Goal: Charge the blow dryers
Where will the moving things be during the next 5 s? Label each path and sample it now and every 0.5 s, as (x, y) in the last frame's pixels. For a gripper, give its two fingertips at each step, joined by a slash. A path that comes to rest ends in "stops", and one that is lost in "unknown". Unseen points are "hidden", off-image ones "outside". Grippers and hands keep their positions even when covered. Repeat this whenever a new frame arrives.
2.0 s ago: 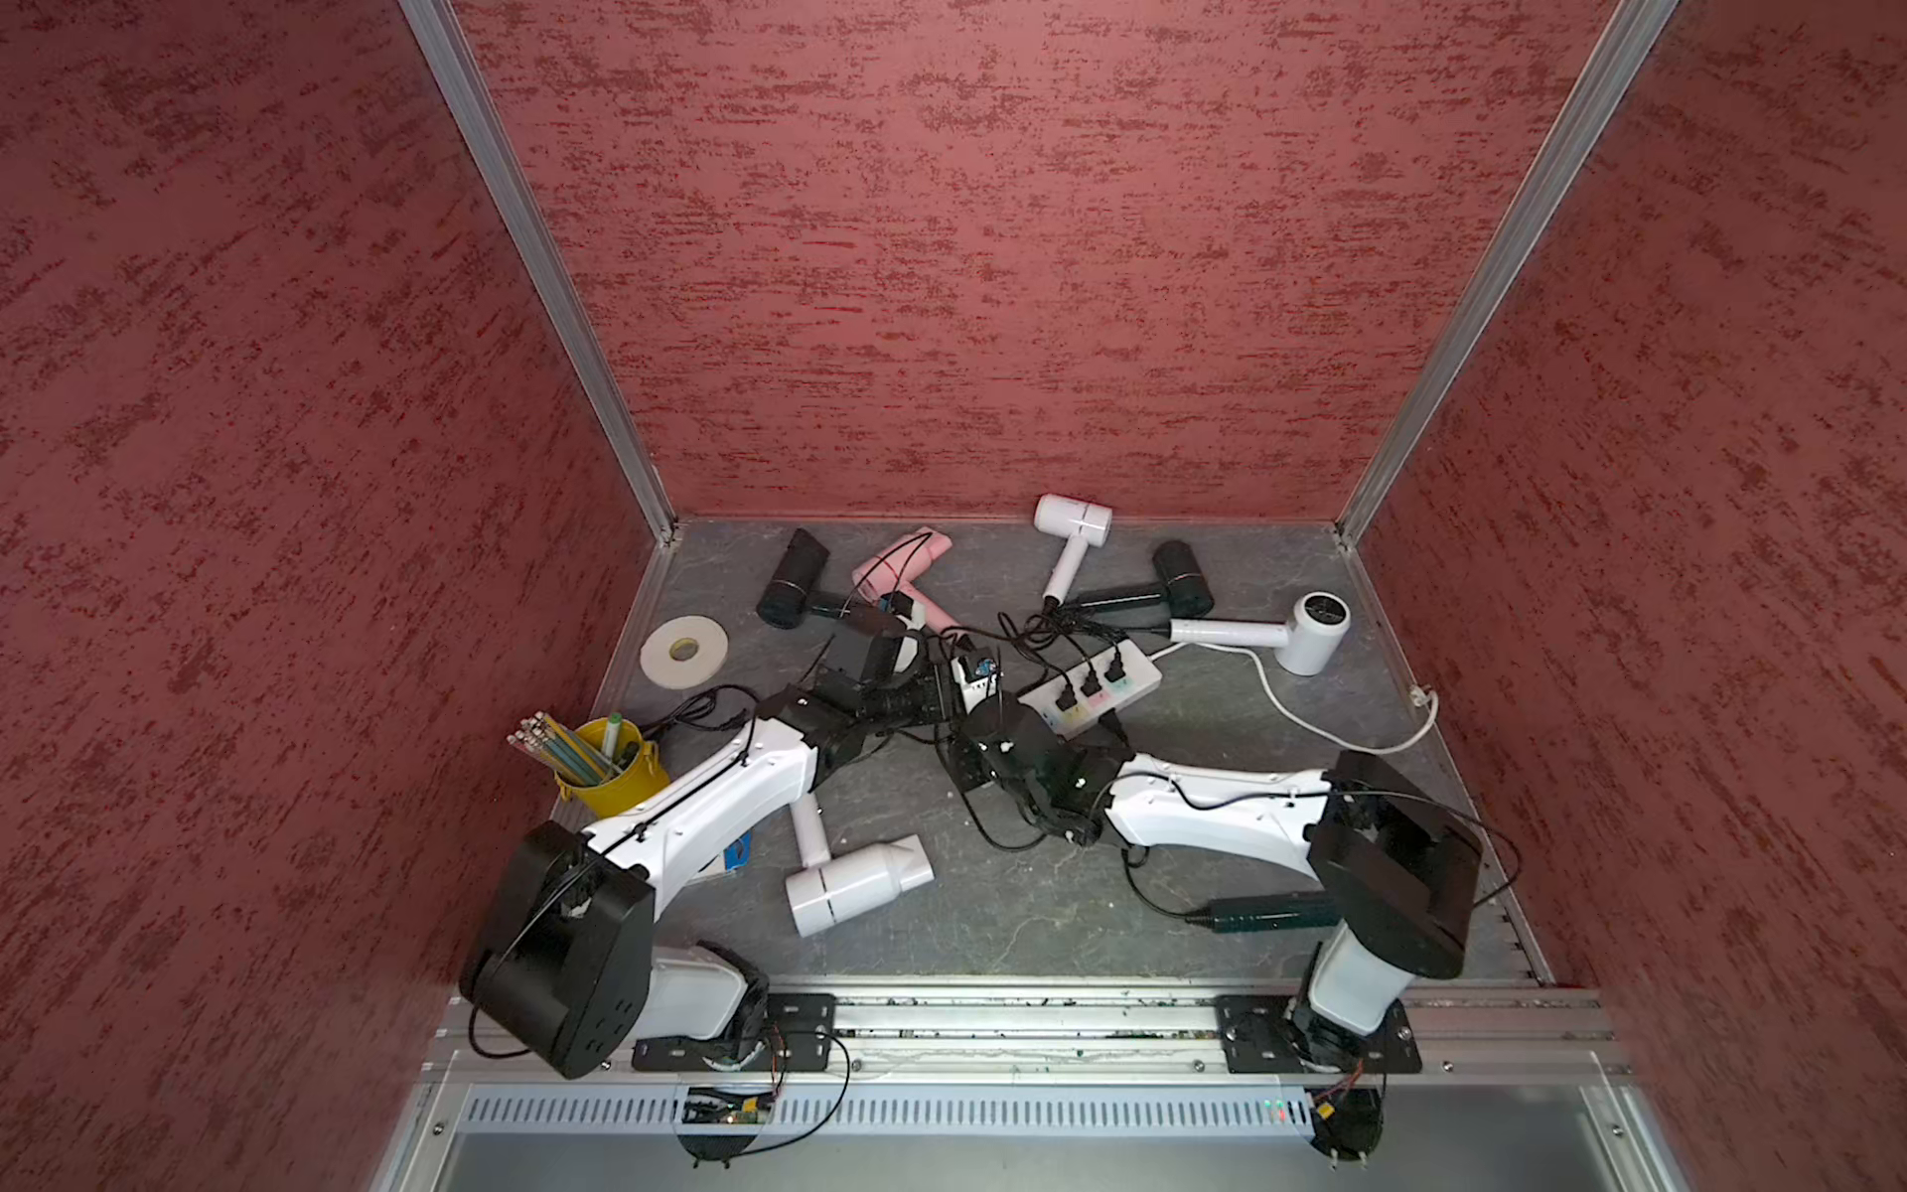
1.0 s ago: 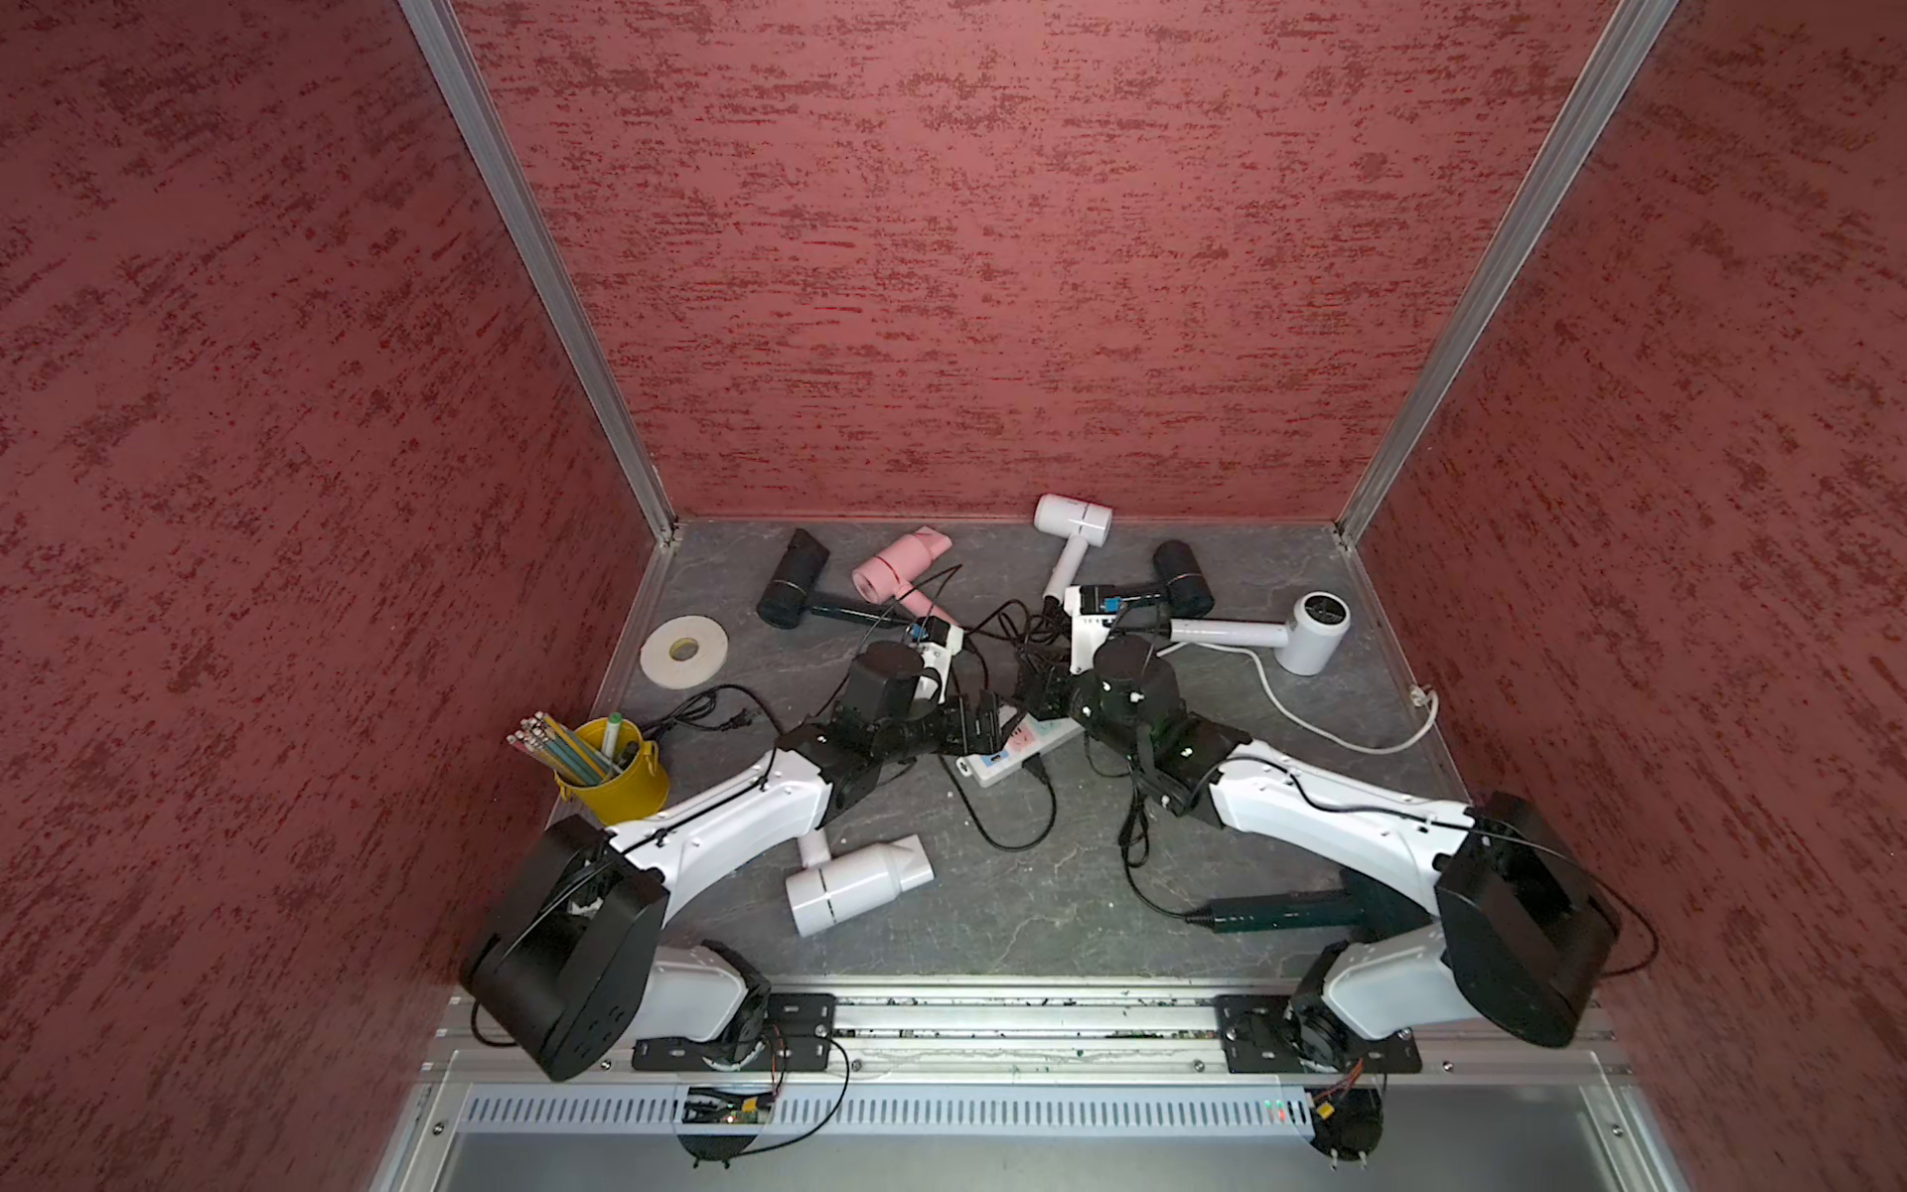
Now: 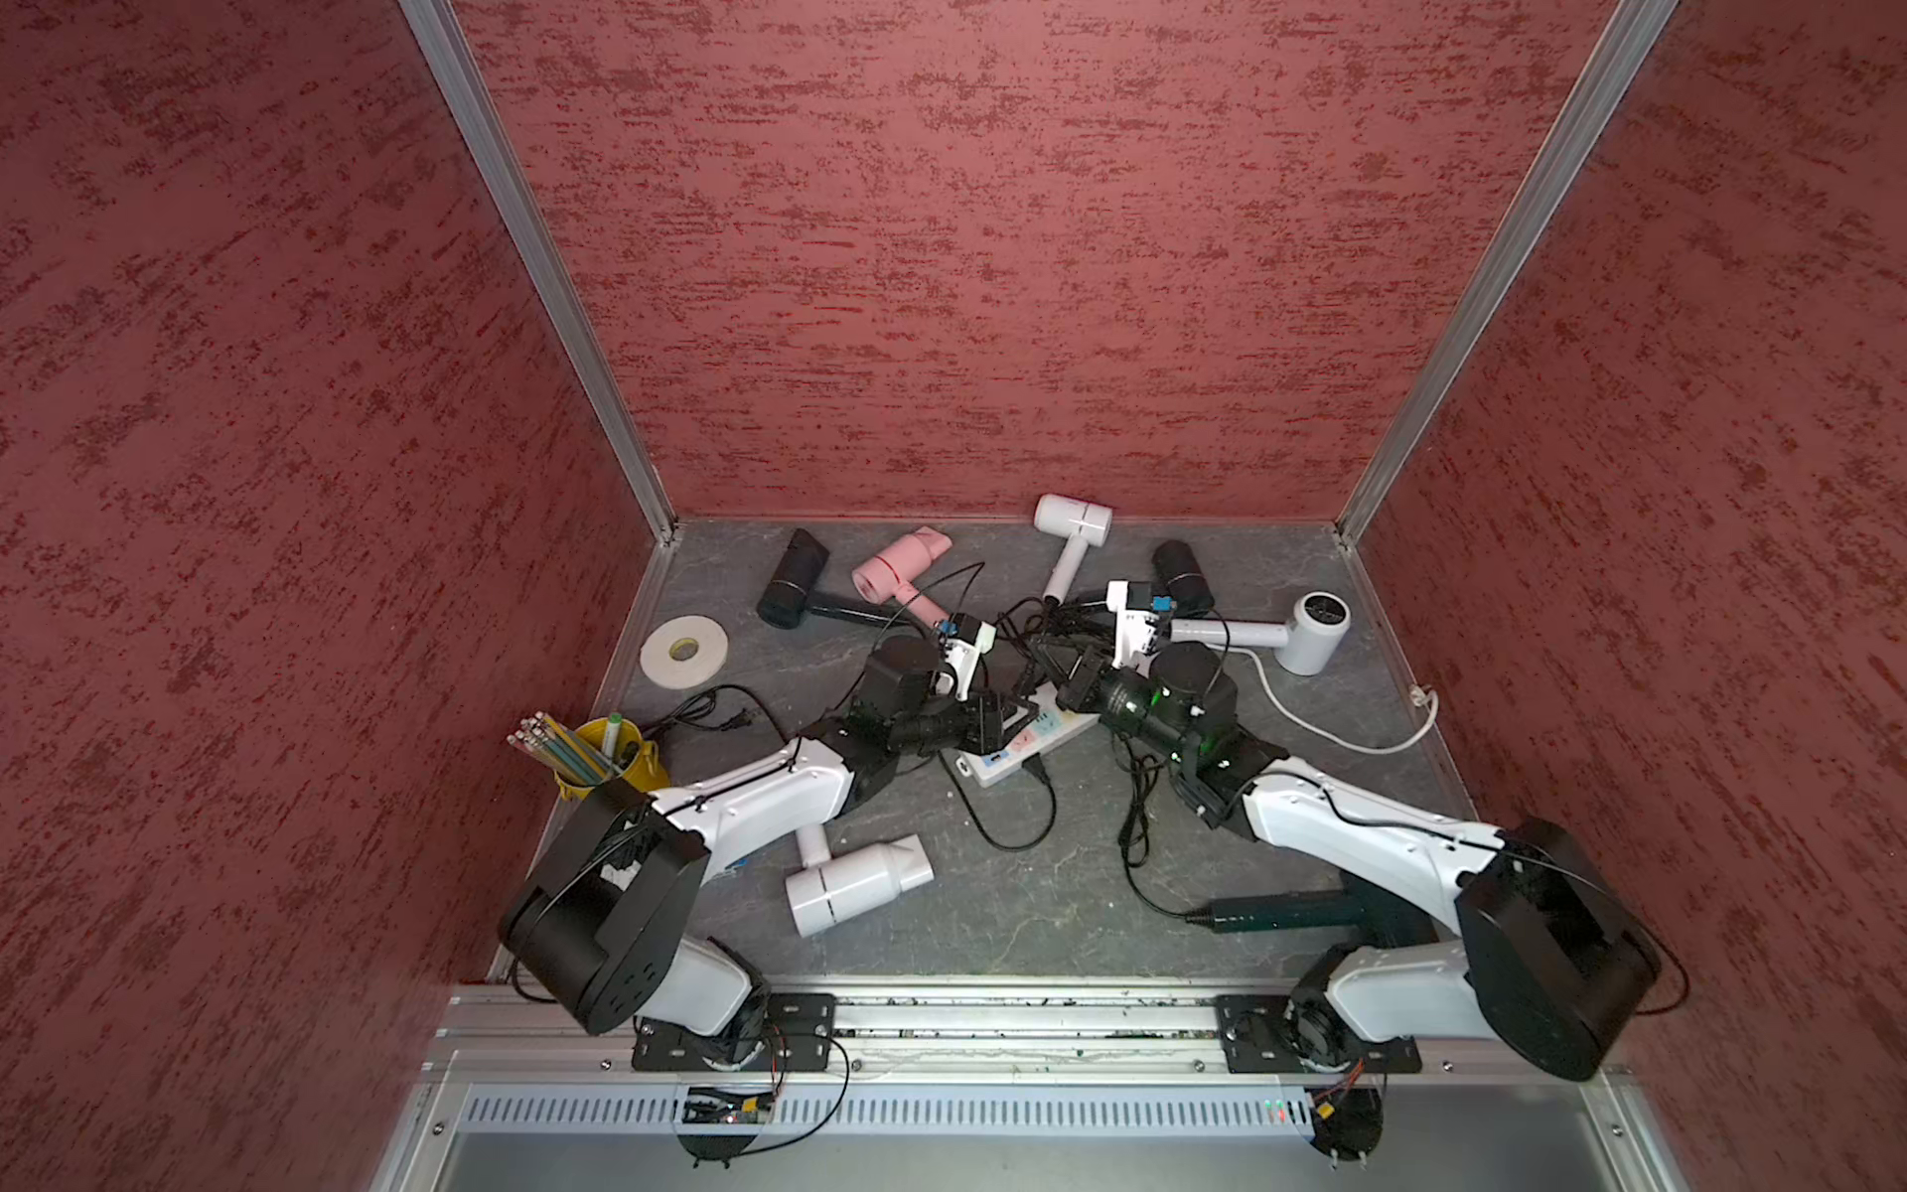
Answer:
robot's left gripper: (1017, 707)/(1037, 710) (1030, 712)/(1035, 713) (1038, 723)/(1042, 724) (1034, 727)/(1037, 728) (1035, 730)/(1037, 731) (1037, 730)/(1039, 732) (1040, 734)/(1043, 736) (1037, 734)/(1043, 738) (973, 685)/(1031, 704) (931, 684)/(986, 681) (912, 684)/(966, 674)
robot's right gripper: (1036, 639)/(1037, 639) (1036, 644)/(1037, 644) (1037, 648)/(1041, 649) (1032, 651)/(1056, 653) (1022, 674)/(1042, 677) (1029, 690)/(1046, 692) (1027, 687)/(1043, 688) (1030, 690)/(1035, 690) (1056, 681)/(1062, 681) (1043, 683)/(1049, 681) (1024, 692)/(1029, 689)

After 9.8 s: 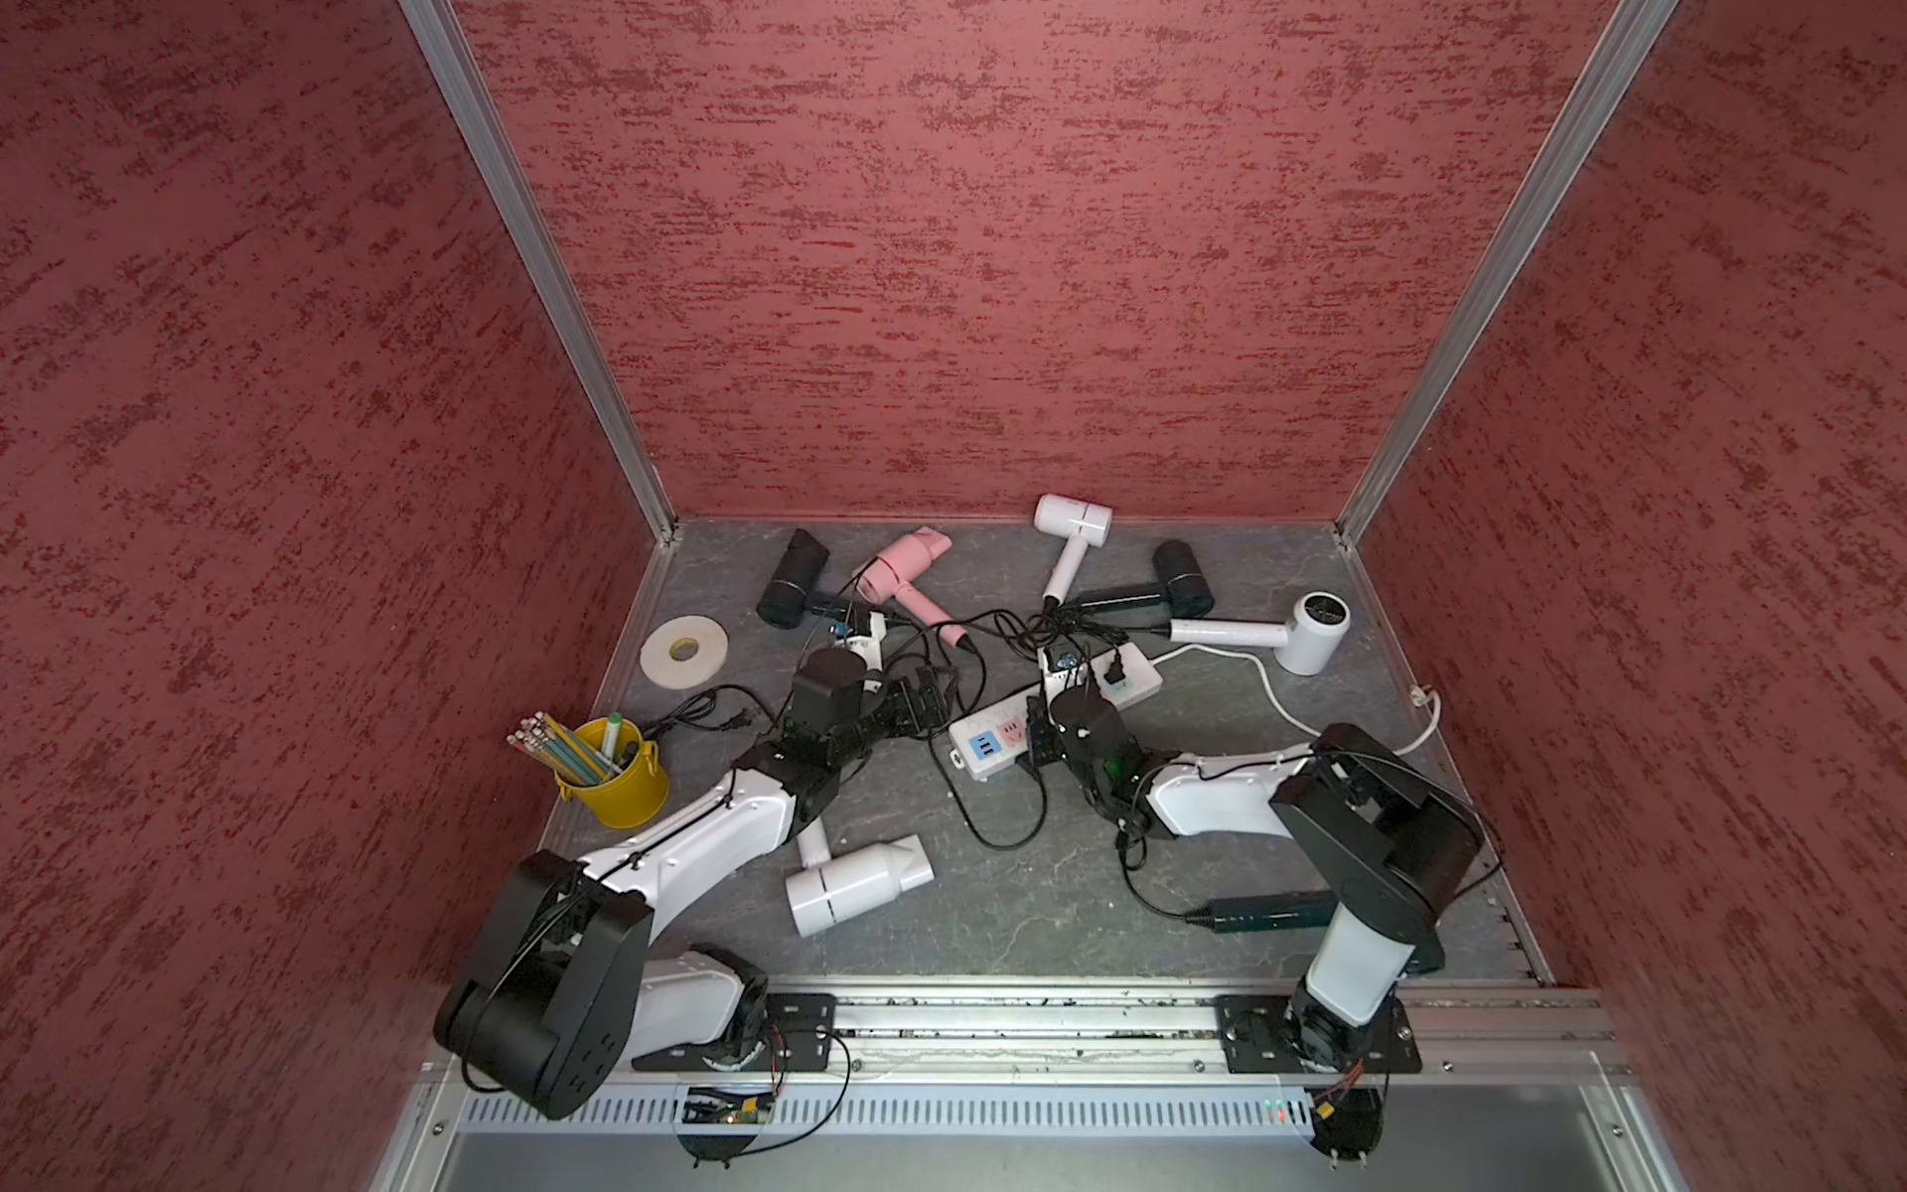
robot's left gripper: (900, 683)/(957, 674) (902, 689)/(960, 680) (901, 688)/(959, 679) (896, 682)/(957, 674) (860, 680)/(924, 670) (777, 708)/(830, 664) (719, 781)/(749, 728) (734, 762)/(750, 721) (730, 740)/(743, 698) (748, 724)/(754, 706) (763, 717)/(771, 702)
robot's right gripper: (1037, 704)/(1043, 702) (1038, 705)/(1044, 704) (1036, 706)/(1045, 704) (1036, 727)/(1068, 722) (1046, 724)/(1109, 712) (1051, 722)/(1113, 719) (1041, 725)/(1102, 723) (1038, 738)/(1097, 734) stops

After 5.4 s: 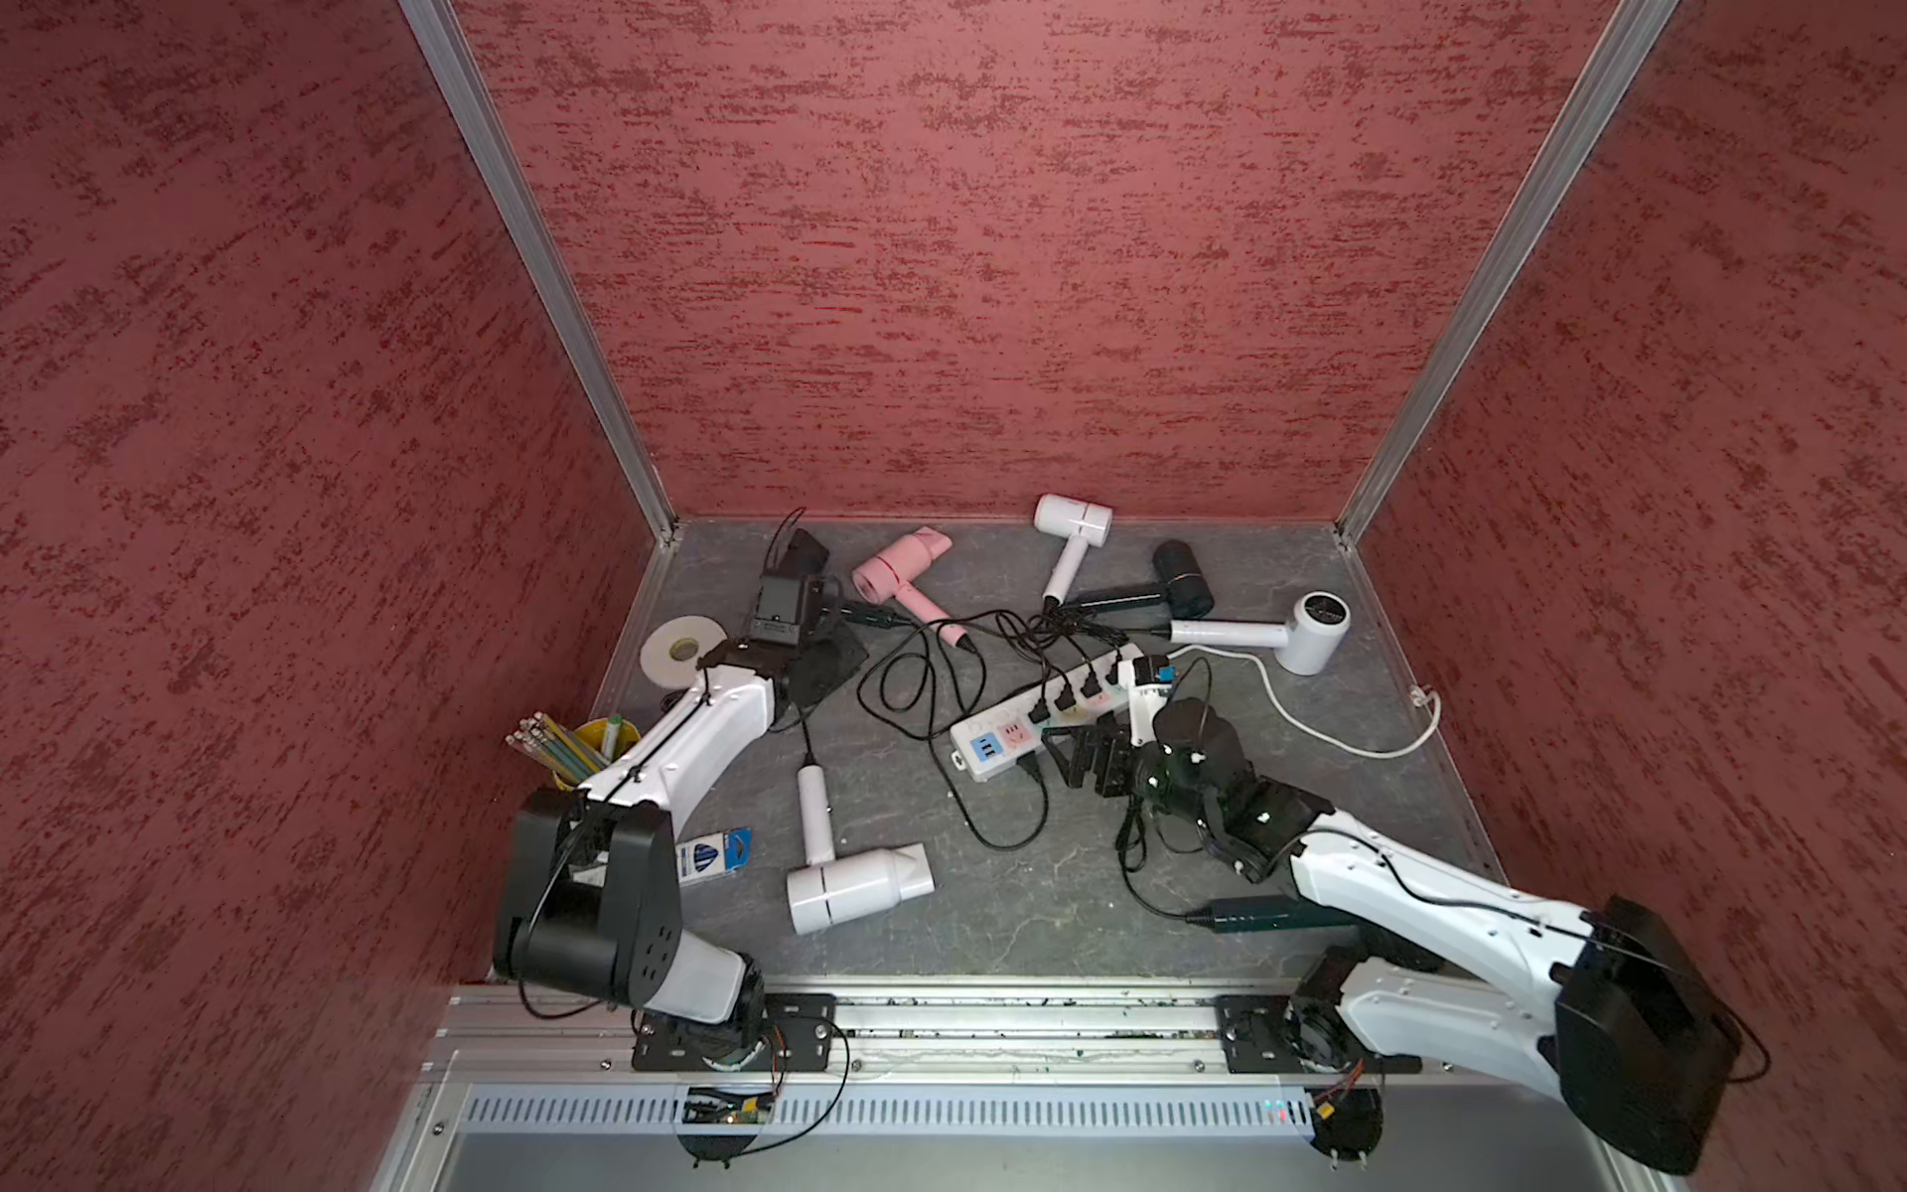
robot's left gripper: (847, 658)/(852, 654) (847, 660)/(877, 646) (790, 732)/(828, 702) (847, 714)/(884, 689) (862, 684)/(904, 663) (802, 704)/(829, 679) (805, 685)/(820, 670) (816, 680)/(817, 679) (851, 632)/(852, 631) (971, 628)/(973, 628) (986, 634)/(988, 634)
robot's right gripper: (1047, 733)/(1107, 731) (1043, 709)/(1095, 710) (1038, 735)/(1079, 735) (1041, 743)/(1078, 743) (1043, 745)/(1080, 745) (1044, 746)/(1080, 746) (1046, 748)/(1081, 748) (1044, 748)/(1081, 749) (1036, 758)/(1079, 754) (1019, 716)/(1047, 708) (999, 697)/(1021, 693)

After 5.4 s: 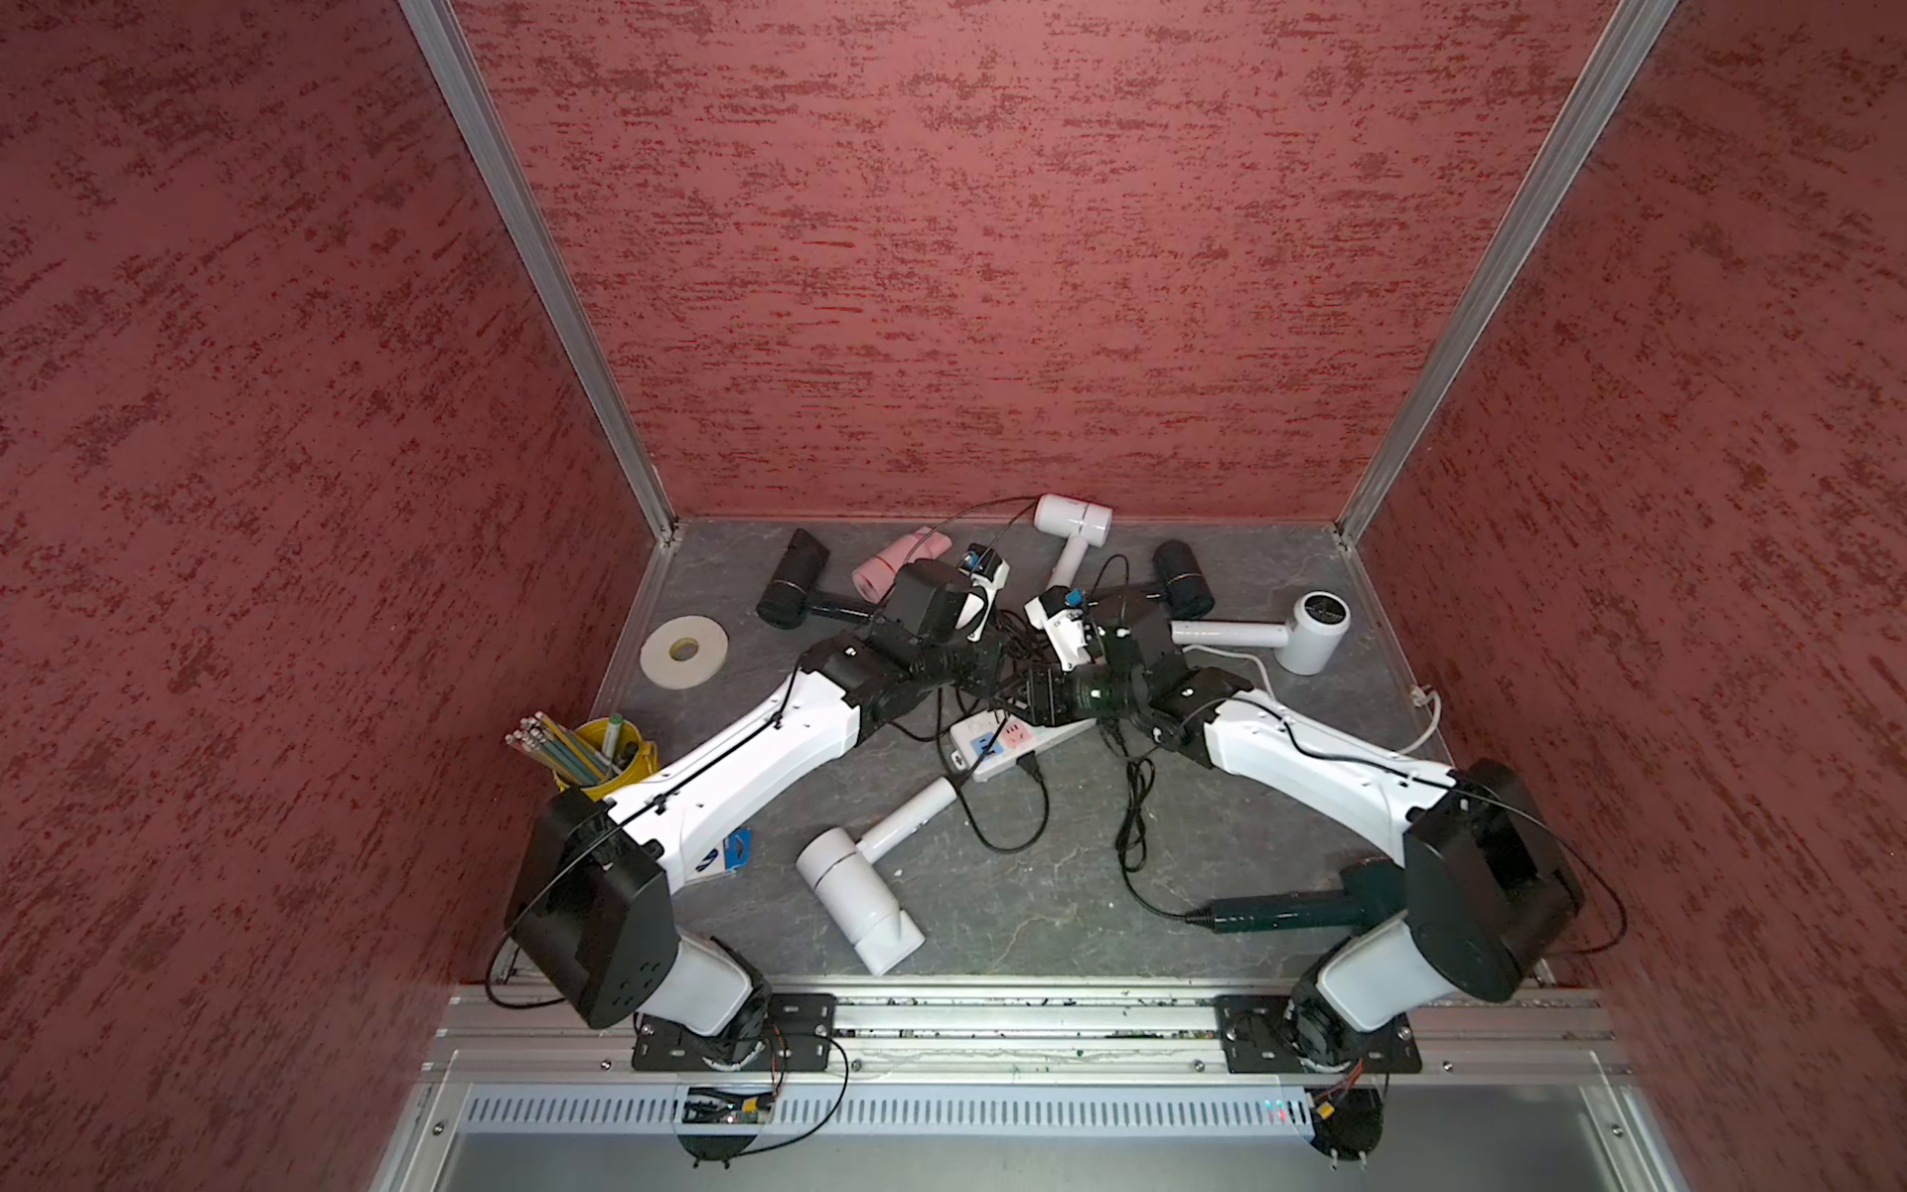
robot's left gripper: (999, 642)/(1001, 642) (1017, 656)/(1019, 657) (1028, 663)/(1051, 674) (976, 673)/(1044, 698) (977, 719)/(1039, 738) (1033, 748)/(1062, 759) (1051, 757)/(1065, 762) (1056, 760)/(1066, 763) (1061, 762)/(1064, 763) (1041, 760)/(1044, 762) (1043, 770)/(1046, 773)
robot's right gripper: (989, 695)/(1009, 691) (994, 696)/(1005, 694) (1028, 728)/(1031, 727) (1048, 737)/(1051, 737) (1066, 721)/(1069, 722) (1076, 711)/(1077, 712) (1071, 708)/(1073, 709) (1067, 713)/(1069, 715) (1066, 716)/(1068, 718) (1055, 715)/(1068, 721) (1043, 728)/(1053, 733)

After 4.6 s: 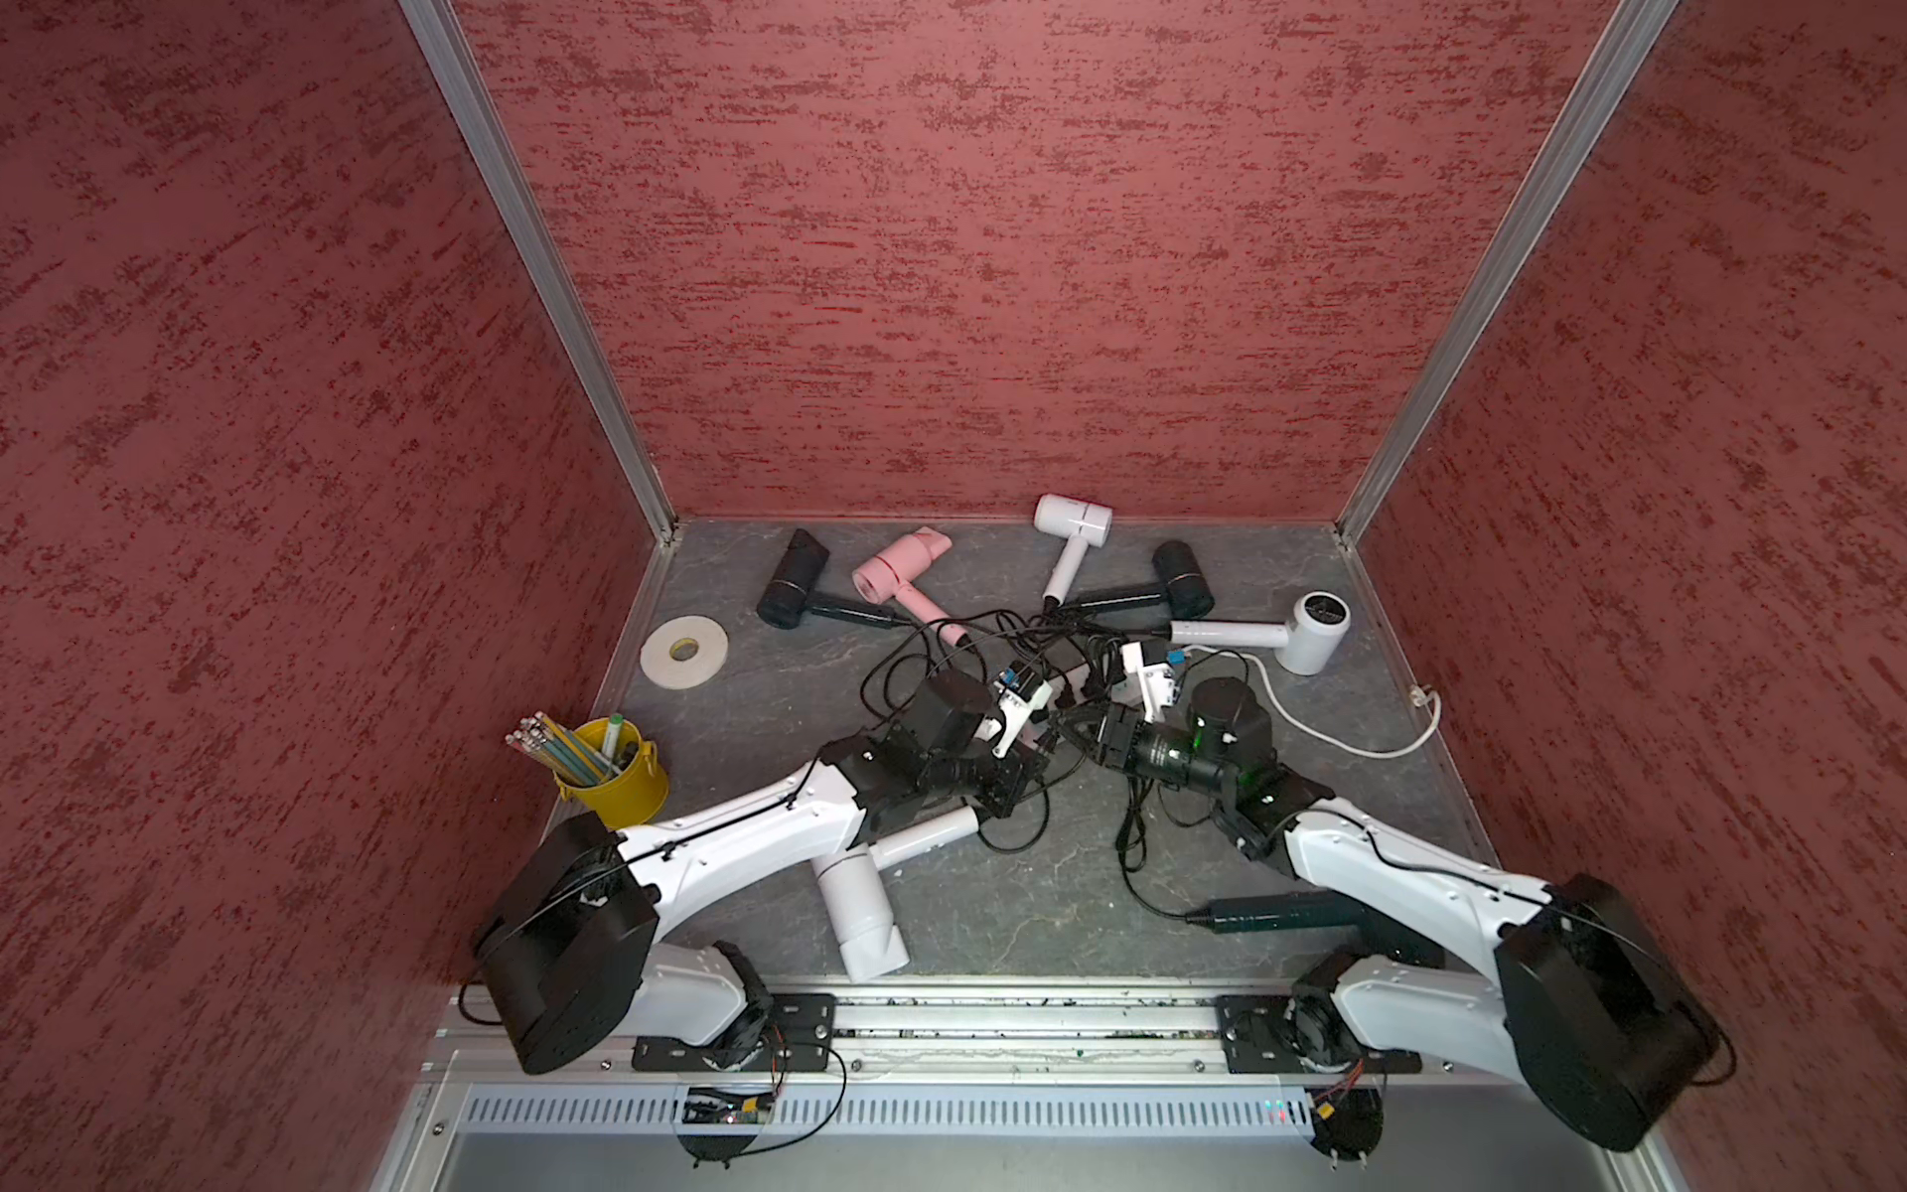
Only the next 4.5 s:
black plug of white dryer: (1067, 742) (1067, 748) (1067, 748) (1065, 743) (1058, 735) (1038, 727) (1018, 722) stops
robot's left gripper: (1043, 763)/(1046, 765) (1041, 770)/(1045, 772) (1040, 772)/(1043, 775) (1024, 740)/(1070, 785) (933, 661)/(988, 662) (913, 690)/(961, 678) stops
robot's right gripper: (1052, 716)/(1065, 723) (1043, 730)/(1051, 734) (1038, 736)/(1041, 737) (1047, 736)/(1050, 737) (1062, 713)/(1067, 713) (1020, 726)/(1027, 723) (1010, 706)/(1017, 703) stops

